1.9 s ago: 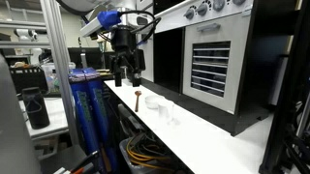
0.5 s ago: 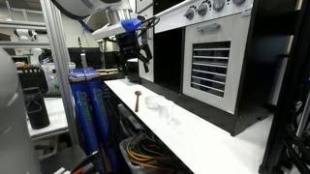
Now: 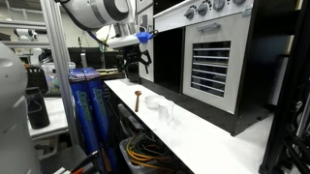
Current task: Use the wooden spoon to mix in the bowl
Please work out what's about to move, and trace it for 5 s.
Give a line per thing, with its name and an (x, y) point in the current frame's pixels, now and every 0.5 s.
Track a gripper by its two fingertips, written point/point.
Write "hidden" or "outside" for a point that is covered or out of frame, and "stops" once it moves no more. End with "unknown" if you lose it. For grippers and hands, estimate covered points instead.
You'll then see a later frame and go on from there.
gripper: (147, 73)/(129, 77) (142, 80)/(125, 83) (141, 83)/(124, 86) (141, 83)/(124, 86) (142, 82)/(125, 84) (139, 77)/(124, 80) (140, 86)/(126, 88) (143, 91)/(129, 93) (143, 92)/(129, 93) (142, 94)/(128, 95) (142, 97)/(128, 97)

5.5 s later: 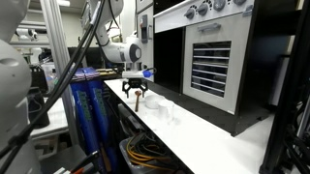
wooden spoon: (138, 100) (138, 100) (138, 100) (138, 100) (138, 100) (137, 97) (136, 88) (136, 77) (141, 67) (147, 62) (152, 63)
gripper: (143, 97)/(129, 97) (143, 97)/(129, 98) (143, 98)/(130, 99) (141, 99)/(133, 100) (138, 100)/(136, 100) (138, 98)/(136, 98) (137, 87)/(135, 88) (136, 78)/(134, 78) (142, 68)/(140, 68) (147, 63)/(145, 63) (153, 66)/(151, 66)

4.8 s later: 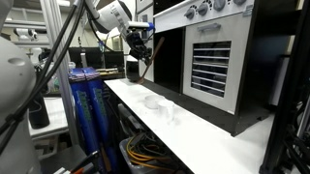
wooden spoon: (151, 62) (155, 65) (158, 67) (160, 69) (162, 72) (164, 75) (166, 75) (166, 75) (165, 75) (163, 76) (162, 76)
gripper: (151, 64)/(149, 65) (155, 67)/(153, 67) (158, 69)/(157, 69) (160, 71)/(158, 71) (162, 74)/(161, 74) (163, 77)/(162, 78) (166, 79)/(164, 79) (169, 75)/(167, 76) (166, 76)/(165, 77) (163, 77)/(162, 77) (160, 78)/(159, 79)

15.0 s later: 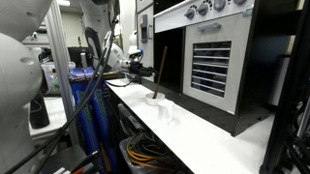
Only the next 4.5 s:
wooden spoon: (161, 73) (159, 73) (159, 74) (160, 74) (160, 74) (160, 72) (161, 61) (156, 53) (150, 47) (141, 52)
gripper: (160, 75)/(159, 76) (158, 75)/(157, 76) (158, 76)/(157, 77) (158, 77)/(158, 77) (159, 77)/(158, 77) (159, 74)/(158, 75) (160, 63)/(159, 64) (157, 55)/(156, 56) (150, 49)/(148, 50) (142, 51)/(140, 52)

